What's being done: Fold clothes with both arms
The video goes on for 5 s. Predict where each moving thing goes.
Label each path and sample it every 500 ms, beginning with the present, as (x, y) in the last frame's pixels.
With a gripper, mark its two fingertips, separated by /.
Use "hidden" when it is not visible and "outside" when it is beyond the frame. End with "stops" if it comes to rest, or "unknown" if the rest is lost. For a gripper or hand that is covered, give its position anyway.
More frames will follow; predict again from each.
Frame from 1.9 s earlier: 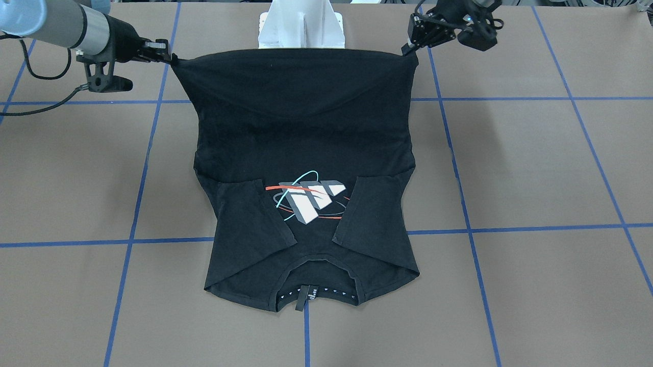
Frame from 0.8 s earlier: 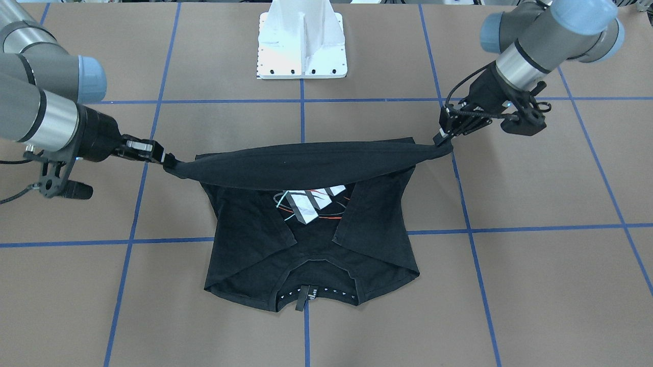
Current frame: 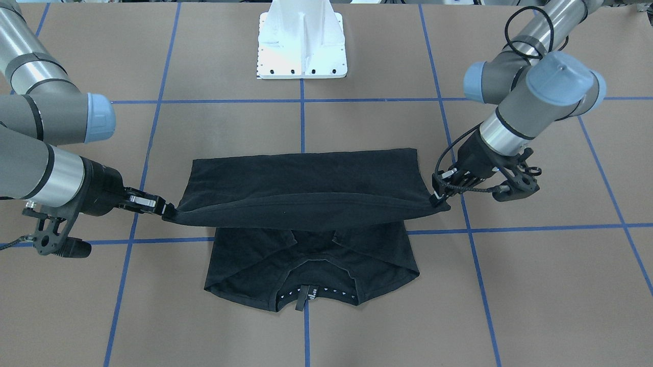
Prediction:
robot's left gripper: (434, 204)/(433, 204) (439, 224)/(438, 224) (446, 236)/(445, 236) (442, 252)/(441, 252) (446, 261)/(445, 261) (451, 264)/(450, 264) (443, 264)/(442, 264) (440, 261)/(433, 263) (458, 255)/(426, 266) (464, 256)/(431, 267) (462, 247)/(428, 258)
robot's right gripper: (171, 211)/(170, 211) (168, 226)/(167, 225) (166, 248)/(165, 247) (172, 262)/(170, 261) (169, 269)/(167, 269) (162, 274)/(160, 274) (168, 275)/(166, 274) (176, 274)/(172, 272) (191, 276)/(158, 266) (197, 245)/(163, 236) (210, 201)/(177, 198)

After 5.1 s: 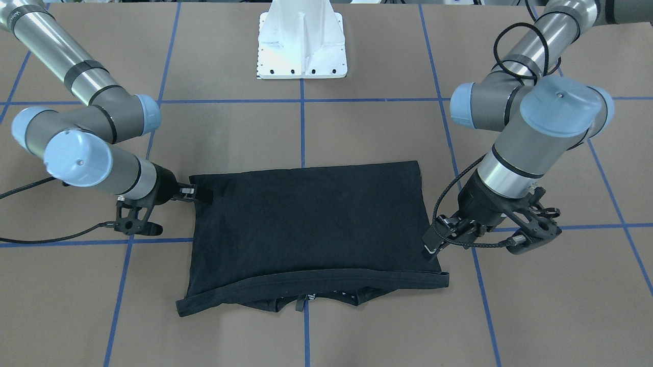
black T-shirt: (310, 233) (310, 233) (310, 233) (303, 224) (294, 203) (291, 176) (289, 162) stops
robot's left gripper: (462, 247)/(427, 258) (459, 245)/(424, 256) (458, 245)/(423, 255) (457, 245)/(422, 255) (457, 245)/(422, 255) (457, 245)/(422, 255) (454, 243)/(419, 253) (427, 224)/(392, 230) (423, 203)/(392, 209) (425, 186)/(395, 192) (417, 172)/(388, 178)
robot's right gripper: (212, 197)/(179, 194) (219, 187)/(187, 186) (211, 185)/(200, 184) (200, 160)/(200, 160) (213, 111)/(212, 111) (241, 65)/(241, 65) (254, 46)/(241, 48) (258, 62)/(228, 66) (255, 79)/(224, 84) (255, 84)/(223, 89) (253, 87)/(221, 92)

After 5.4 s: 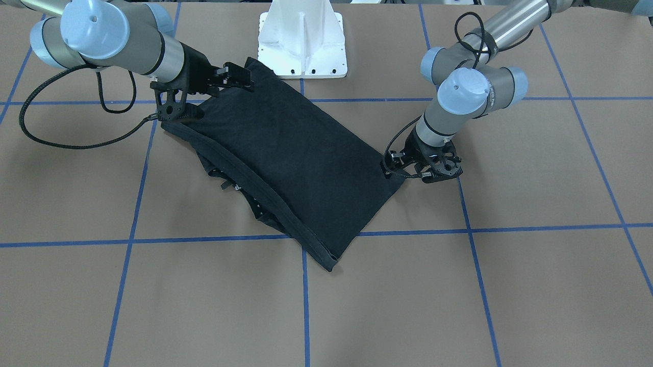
black T-shirt: (289, 162) (289, 162) (289, 162) (290, 164) (291, 165) (292, 168) (300, 182) (308, 197) (314, 210) (317, 221) (318, 222)
robot's left gripper: (415, 172)/(387, 178) (412, 174)/(388, 178) (409, 174)/(388, 178) (404, 175)/(391, 178) (396, 175)/(395, 175) (407, 185)/(406, 186) (409, 221)/(408, 222) (405, 259)/(404, 259) (400, 287)/(399, 287) (394, 301)/(393, 302) (392, 306)/(391, 306)
robot's right gripper: (252, 88)/(220, 93) (252, 88)/(220, 94) (251, 90)/(219, 95) (251, 90)/(219, 95) (250, 91)/(218, 96) (247, 93)/(215, 98) (245, 96)/(213, 100) (243, 99)/(211, 103) (242, 102)/(211, 105) (240, 107)/(209, 109) (240, 109)/(208, 112)

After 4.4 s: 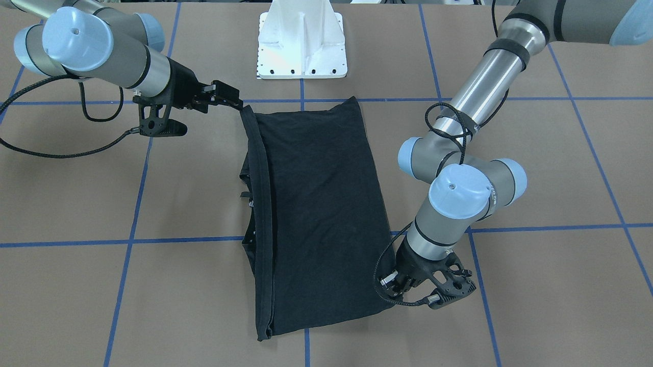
robot's left gripper: (394, 298)/(393, 298) (392, 306)/(391, 306) (393, 306)/(388, 308) (415, 305)/(383, 314) (432, 296)/(396, 303) (450, 276)/(415, 281) (459, 267)/(425, 271) stops
robot's right gripper: (241, 106)/(209, 109) (240, 108)/(208, 111) (241, 110)/(209, 113) (242, 113)/(209, 117) (254, 122)/(221, 127) (266, 128)/(232, 132) (269, 129)/(234, 134) (270, 136)/(237, 142) (273, 138)/(240, 144) (270, 142)/(237, 148) (270, 143)/(237, 149)

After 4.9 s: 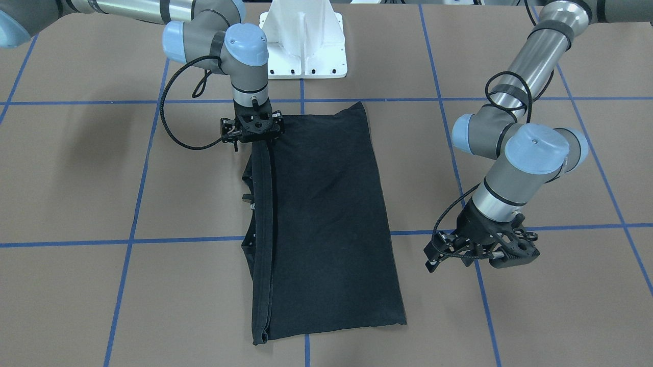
robot's right gripper: (270, 143)/(238, 149) (268, 145)/(235, 150) (261, 148)/(227, 154) (249, 152)/(215, 158) (229, 153)/(194, 159) (237, 142)/(202, 149) (250, 135)/(217, 143) (261, 140)/(229, 149) (260, 144)/(229, 152) (256, 146)/(224, 154) (251, 150)/(219, 157)

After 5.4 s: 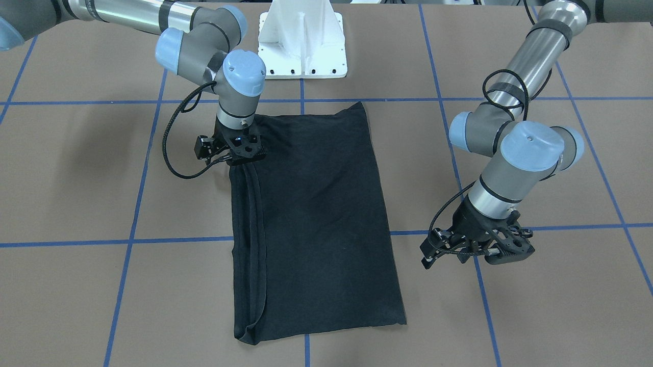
robot's left gripper: (459, 261)/(426, 266) (459, 262)/(426, 266) (459, 262)/(426, 266) (459, 261)/(426, 266) (458, 261)/(425, 266) (457, 261)/(424, 265) (456, 261)/(423, 266) (456, 261)/(422, 266) (456, 261)/(422, 265) (452, 258)/(418, 261) (454, 249)/(419, 250)
robot's right gripper: (242, 155)/(209, 162) (220, 160)/(186, 168) (218, 155)/(182, 164) (251, 164)/(216, 175) (266, 178)/(233, 189) (257, 180)/(224, 191) (249, 183)/(215, 194) (220, 193)/(185, 204) (197, 194)/(159, 207) (226, 194)/(189, 208) (257, 203)/(221, 217)

